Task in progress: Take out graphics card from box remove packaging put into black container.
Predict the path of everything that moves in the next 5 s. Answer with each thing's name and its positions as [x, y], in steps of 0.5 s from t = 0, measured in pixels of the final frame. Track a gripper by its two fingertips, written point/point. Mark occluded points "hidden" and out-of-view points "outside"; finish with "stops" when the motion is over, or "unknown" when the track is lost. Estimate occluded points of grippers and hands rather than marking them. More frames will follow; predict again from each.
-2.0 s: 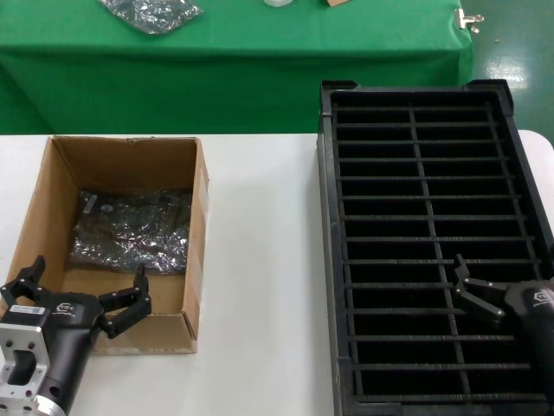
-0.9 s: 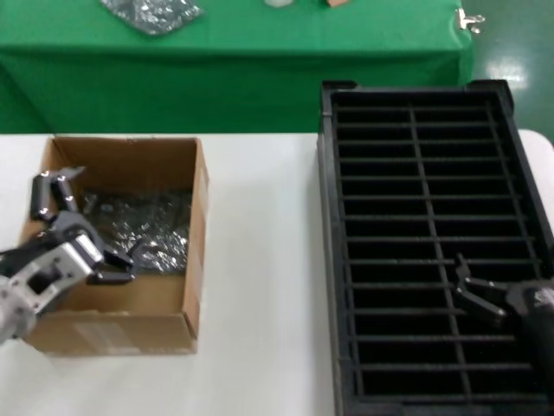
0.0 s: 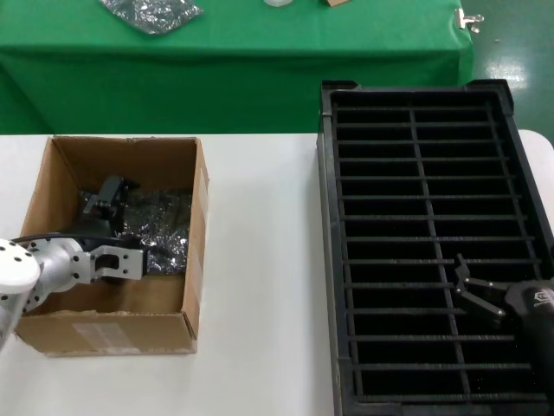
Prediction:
translucent anti-static bag: [132, 231] [132, 231] [132, 231] [132, 231] [132, 231] [132, 231] [133, 230] [134, 225] [136, 220] [134, 212] [130, 202]
graphics card: [128, 232] [128, 232] [128, 232] [128, 232] [128, 232] [129, 232] [129, 231] [131, 227] [133, 223] [131, 216] [126, 206]
robot's left gripper: [136, 189]/[135, 258] [136, 173]/[136, 236] [138, 204]/[137, 258] [135, 206]/[134, 266] [132, 204]/[131, 275] [132, 216]/[131, 288] [138, 204]/[137, 270] [134, 200]/[134, 251] [132, 205]/[133, 234] [128, 211]/[128, 220] [121, 200]/[121, 205]

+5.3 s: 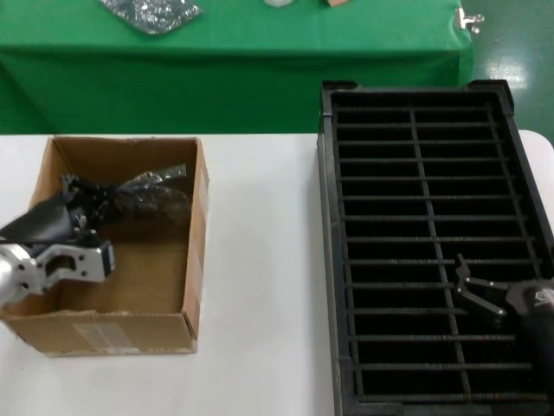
translucent anti-static bag: [128, 196] [120, 165] [154, 174] [203, 203] [207, 208] stops
graphics card: [124, 201] [112, 173] [144, 181] [193, 209] [197, 214] stops
robot's left gripper: [113, 185]/[114, 189] [86, 153]/[87, 158] [120, 157]/[121, 162] [184, 193]/[184, 198] stops
robot's right gripper: [460, 258]/[552, 247] [460, 258]/[552, 247] [460, 258]/[552, 247] [460, 258]/[552, 247] [457, 256]/[551, 245] [355, 207]/[447, 186] [305, 218]/[383, 181] [306, 220]/[355, 185] [294, 218]/[317, 198] [288, 223]/[294, 217] [276, 225]/[279, 221]

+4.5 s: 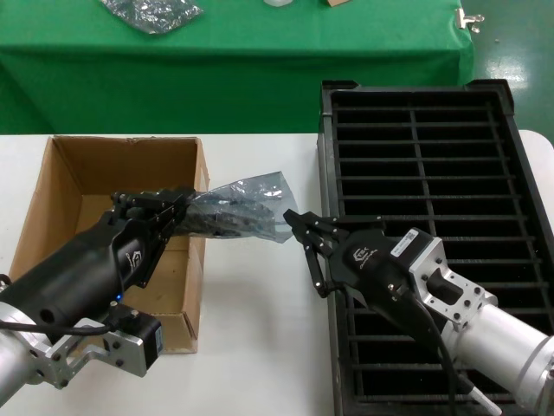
translucent anti-static bag: [208, 208] [207, 208] [207, 209] [201, 212] [193, 221] [191, 221] [192, 220] [190, 221] [190, 221] [197, 223] [196, 224]
graphics card: [197, 214] [197, 214] [197, 214] [193, 216] [186, 221] stops
robot's right gripper: [288, 223]/[294, 217] [276, 225]/[279, 221] [261, 220]/[263, 215] [249, 225]/[250, 221] [233, 254]/[234, 249] [229, 254]/[231, 247] [228, 251]/[234, 232] [219, 246]/[224, 233] [226, 249]/[229, 240] [238, 249]/[247, 224] [217, 264]/[233, 222]

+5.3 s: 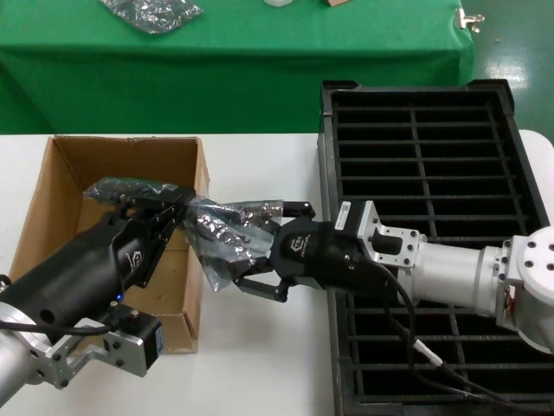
translucent anti-static bag: [190, 223] [193, 219] [196, 213] [198, 200] [199, 194] stops
graphics card: [183, 217] [191, 217] [215, 217] [304, 212] [356, 208] [383, 205] [405, 220] [421, 261] [437, 302] [432, 301] [428, 300]
robot's right gripper: [210, 260]/[225, 221] [226, 237]/[234, 219] [254, 231]/[259, 220] [316, 225]/[321, 212] [420, 209]/[425, 196] [434, 209]/[440, 195] [416, 229]/[417, 215] [455, 280]/[451, 266] [455, 299]/[451, 285] [441, 296]/[438, 284] [442, 294]/[440, 282]

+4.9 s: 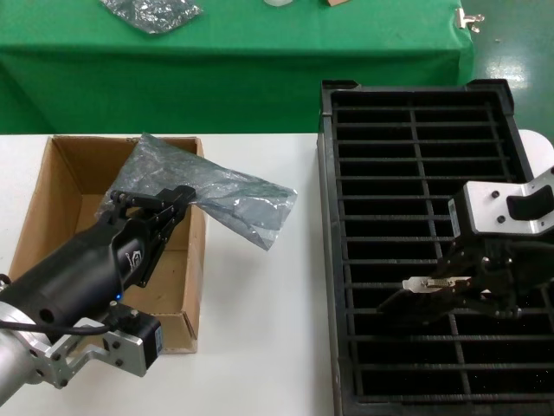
graphics card: [428, 300] [432, 302] [436, 303] [440, 305] [437, 307] [430, 309] [420, 308] [412, 311] [404, 320] stops
robot's right gripper: [442, 294]/[440, 282] [444, 296]/[442, 284] [447, 305]/[444, 292] [458, 305]/[454, 292] [457, 306]/[453, 293] [448, 309]/[445, 297] [433, 304]/[430, 292] [427, 306]/[423, 291] [430, 313]/[421, 284] [435, 324]/[417, 262] [381, 302]/[373, 207]

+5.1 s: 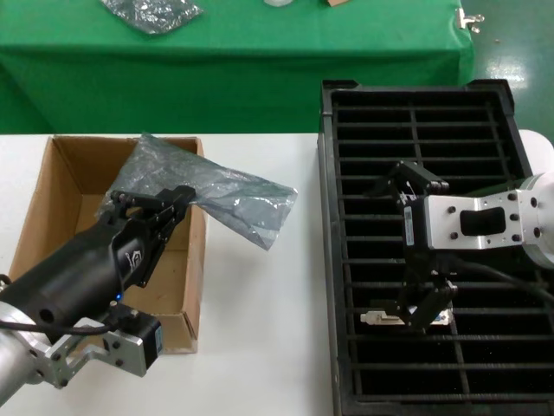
translucent anti-static bag: [200, 190] [232, 185] [264, 179] [275, 217] [267, 245] [268, 261] [268, 273] [266, 279] stops
robot's left gripper: [187, 194]/[187, 200] [192, 193]/[192, 198] [221, 188]/[225, 193] [240, 233]/[244, 234] [229, 269]/[234, 269] [239, 259]/[248, 259] [229, 243]/[252, 251] [179, 147]/[230, 203] [150, 128]/[217, 205] [139, 142]/[222, 213] [118, 165]/[209, 219]
robot's right gripper: [378, 301]/[371, 203] [380, 304]/[372, 198] [380, 304]/[372, 198] [380, 304]/[372, 198] [380, 304]/[372, 198] [380, 304]/[372, 198] [380, 304]/[372, 198] [380, 304]/[372, 198] [335, 304]/[334, 196] [269, 280]/[292, 171] [259, 234]/[314, 139]

